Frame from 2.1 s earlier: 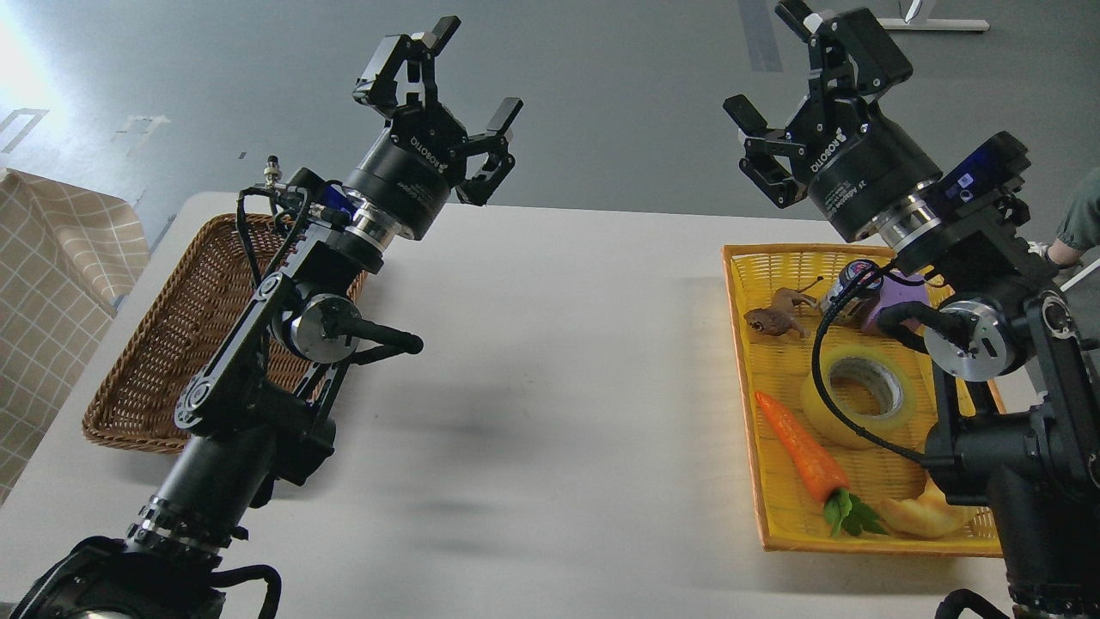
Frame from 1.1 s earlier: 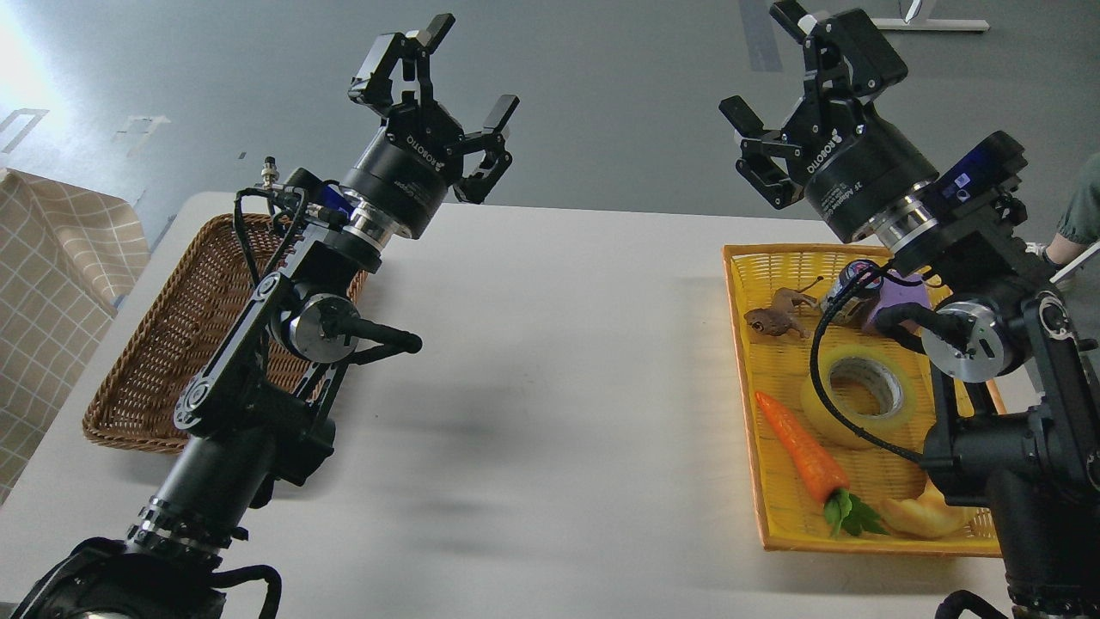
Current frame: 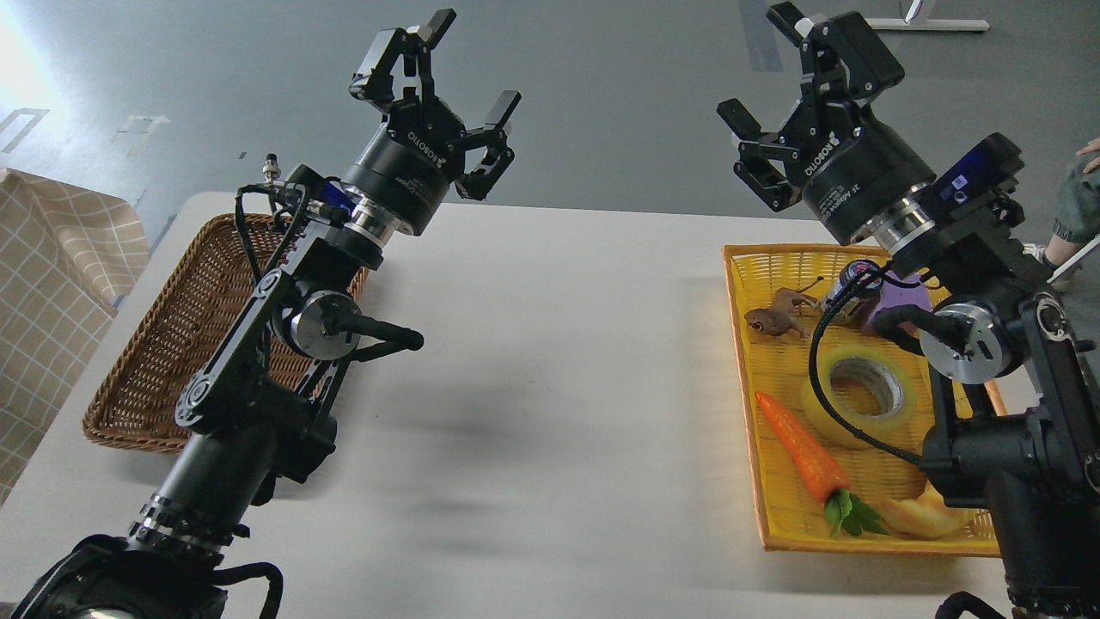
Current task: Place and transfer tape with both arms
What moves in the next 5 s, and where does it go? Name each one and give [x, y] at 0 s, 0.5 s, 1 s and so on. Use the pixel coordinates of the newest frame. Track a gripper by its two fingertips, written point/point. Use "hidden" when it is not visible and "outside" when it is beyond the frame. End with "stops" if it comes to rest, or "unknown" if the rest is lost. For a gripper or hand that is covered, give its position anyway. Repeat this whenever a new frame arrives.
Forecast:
robot's left gripper: [446, 15]/[508, 89] [447, 17]/[508, 91] [446, 17]/[507, 91] [445, 24]/[506, 97] [441, 25]/[501, 98] [442, 26]/[502, 98] [441, 33]/[501, 105] [439, 40]/[498, 111] stops
robot's right gripper: [777, 7]/[727, 97] [777, 7]/[726, 97] [775, 4]/[725, 95] [809, 56]/[812, 125] [950, 49]/[975, 101] [1005, 153]/[1054, 191] [938, 293]/[1013, 302] [895, 345]/[968, 348] [876, 363]/[945, 370] [860, 390]/[921, 389] [885, 394]/[901, 394]

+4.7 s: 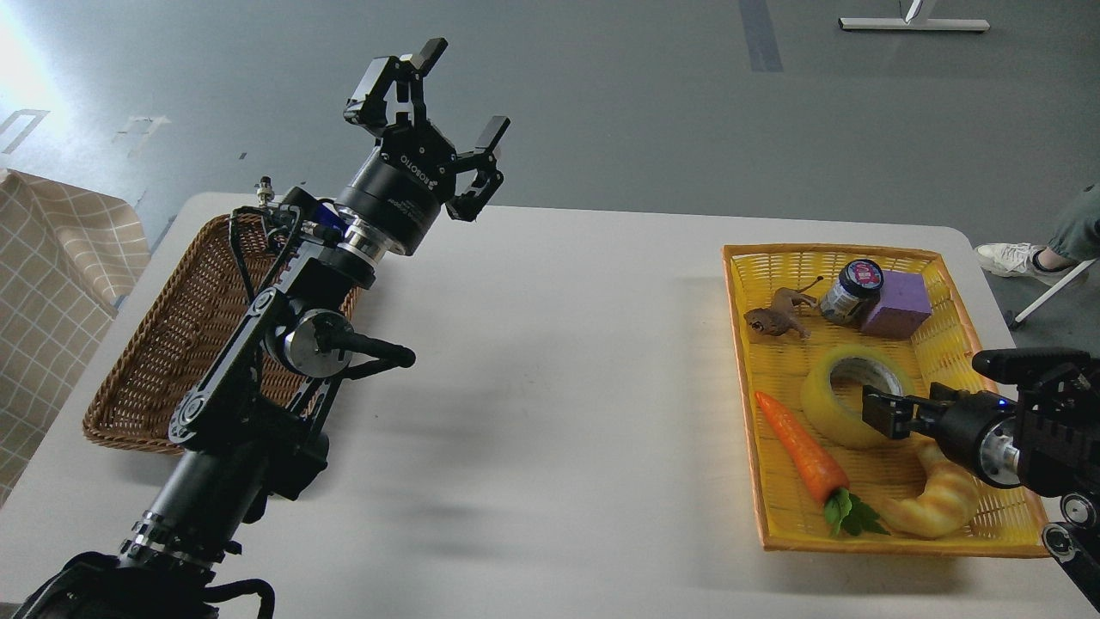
yellow tape roll: [858, 395] [859, 399] [871, 337] [886, 238] [731, 194] [573, 224] [561, 294] [558, 349] [567, 346] stops
robot's left gripper: [438, 43]/[497, 114] [436, 45]/[495, 115] [435, 45]/[495, 115] [436, 45]/[496, 116] [436, 44]/[495, 115] [425, 40]/[486, 110] [418, 36]/[480, 106] [402, 44]/[466, 112] [390, 46]/[456, 113] stops
robot's right gripper: [866, 391]/[917, 390] [888, 396]/[896, 396] [883, 388]/[889, 388] [919, 236]/[926, 236] [763, 152]/[769, 152] [591, 211]/[597, 210] [563, 310]/[568, 309] [580, 333]/[586, 331] [579, 333]/[604, 325] [567, 292]/[618, 281] [601, 88]/[665, 103]

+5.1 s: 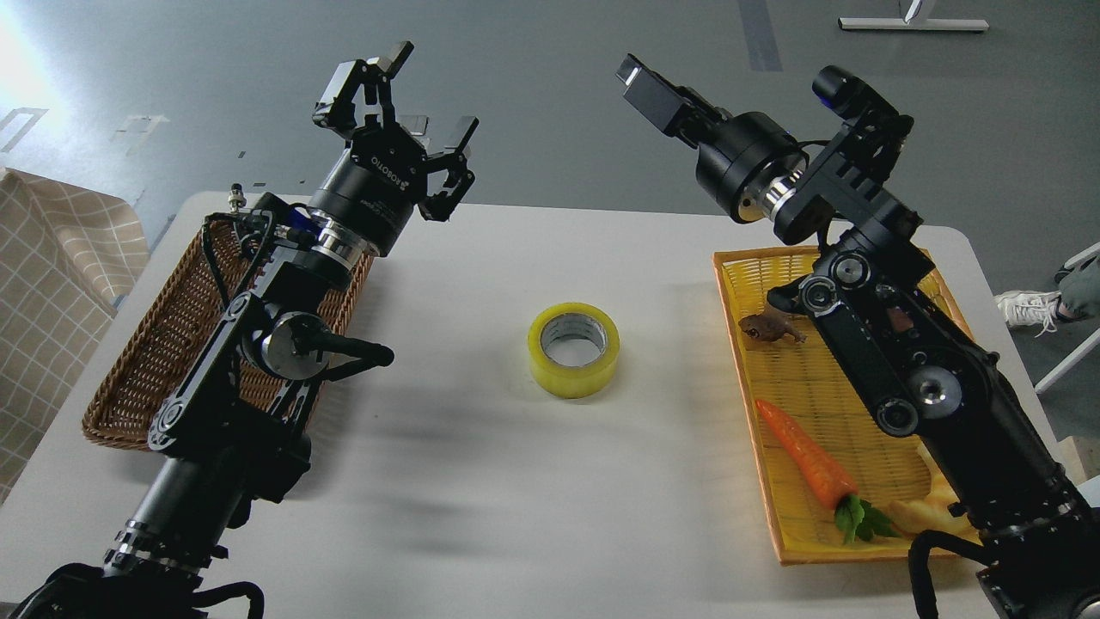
robot's left gripper: [403, 49]/[464, 117] [384, 38]/[447, 107] [376, 26]/[443, 93] [379, 27]/[446, 94] [389, 34]/[459, 103] [388, 25]/[453, 94] [387, 17]/[452, 86] outside/[468, 71] [507, 67]/[485, 125] [541, 189]/[482, 189] [560, 260]/[503, 238]
robot's right gripper: [621, 68]/[679, 94] [749, 2]/[734, 80] outside/[816, 9] outside/[794, 10] outside/[782, 11] outside/[774, 17] outside/[742, 27] outside/[740, 33] outside/[736, 33] outside/[736, 36] outside/[754, 32]

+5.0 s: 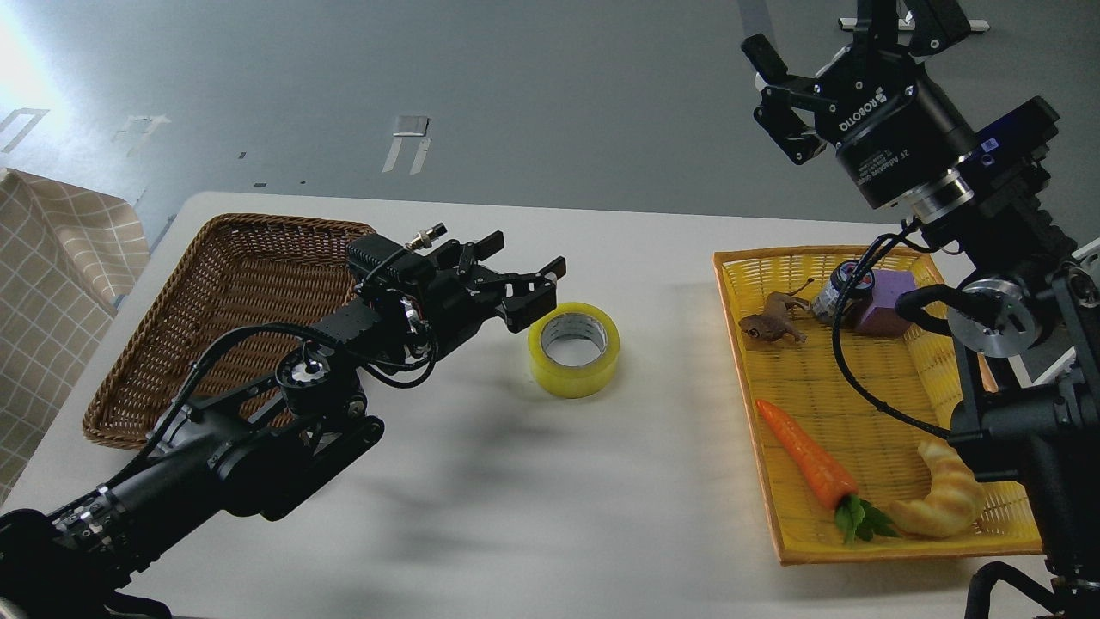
robot's left gripper: [562, 262]/[505, 239] [579, 289]/[525, 256] [593, 313]/[540, 281] [570, 317]/[515, 290] [569, 316]/[512, 297] [571, 316]/[514, 299] [575, 326]/[522, 308] [583, 338]/[537, 321] [586, 325]/[554, 314] [589, 318]/[559, 307] [589, 330]/[559, 317]
robot's right gripper: outside/[754, 32] outside/[753, 12] outside/[762, 33] outside/[771, 40] outside/[772, 55] outside/[771, 69] [839, 3]/[771, 89] [846, 22]/[781, 106] [854, 29]/[788, 111] [858, 31]/[793, 113] [865, 31]/[799, 113]

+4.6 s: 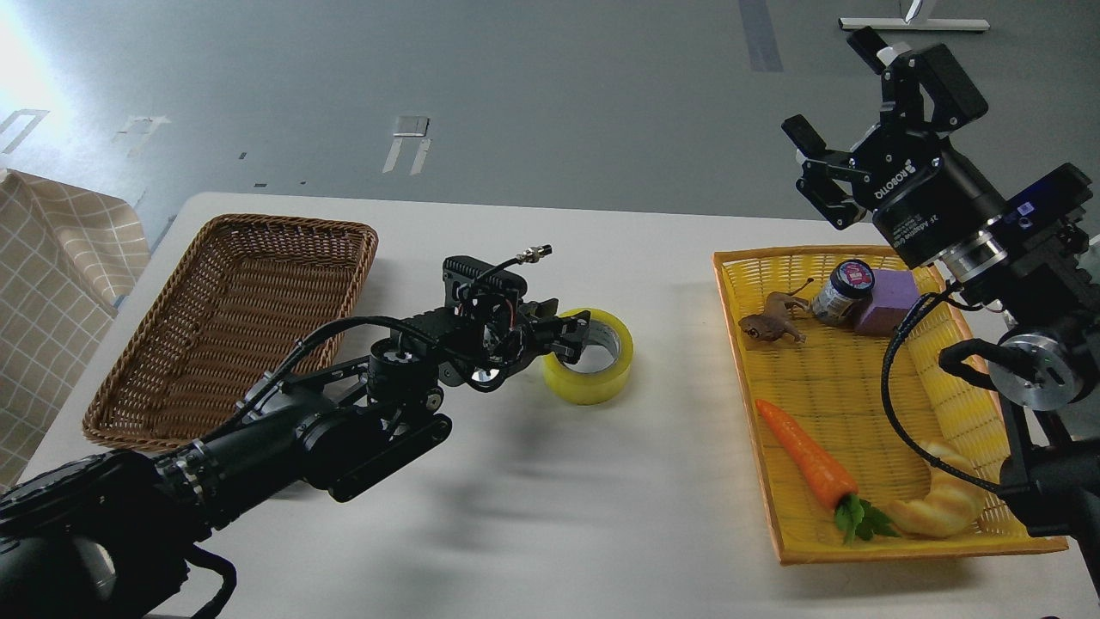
yellow tape roll: [588, 356] [591, 358] [592, 357] [589, 340] [574, 284] [471, 209] [306, 202] [220, 267] [242, 299] [251, 310] [251, 320]
robot's left gripper: [588, 319]/[559, 307] [584, 328]/[561, 318] [579, 331]/[566, 325] [571, 320]/[563, 316] [558, 246]/[550, 241] [464, 177]/[455, 172] [265, 159]/[256, 155] [179, 256]/[169, 253] [209, 278]/[199, 276] [231, 288]/[196, 281] [248, 246]/[189, 243]
robot's right gripper: [859, 32]/[793, 114] [865, 31]/[800, 113] [878, 31]/[811, 113] [881, 35]/[813, 116] [881, 36]/[813, 116] [880, 33]/[813, 114] [880, 28]/[813, 110] [875, 39]/[810, 119] stops

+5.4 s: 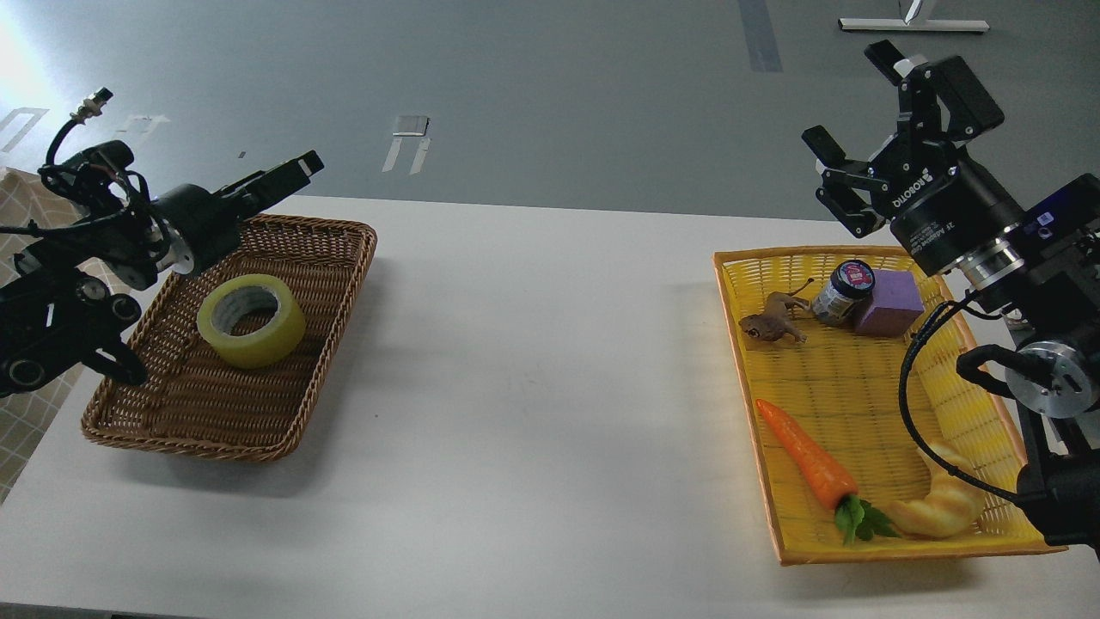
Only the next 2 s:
robot's left gripper: [316, 155]/[273, 176] [492, 28]/[491, 96] outside/[513, 24] outside/[522, 65] [462, 15]/[523, 95]
robot's right gripper: [876, 45]/[813, 125] [872, 57]/[810, 136] [881, 3]/[809, 89] outside/[808, 77] outside/[816, 69]

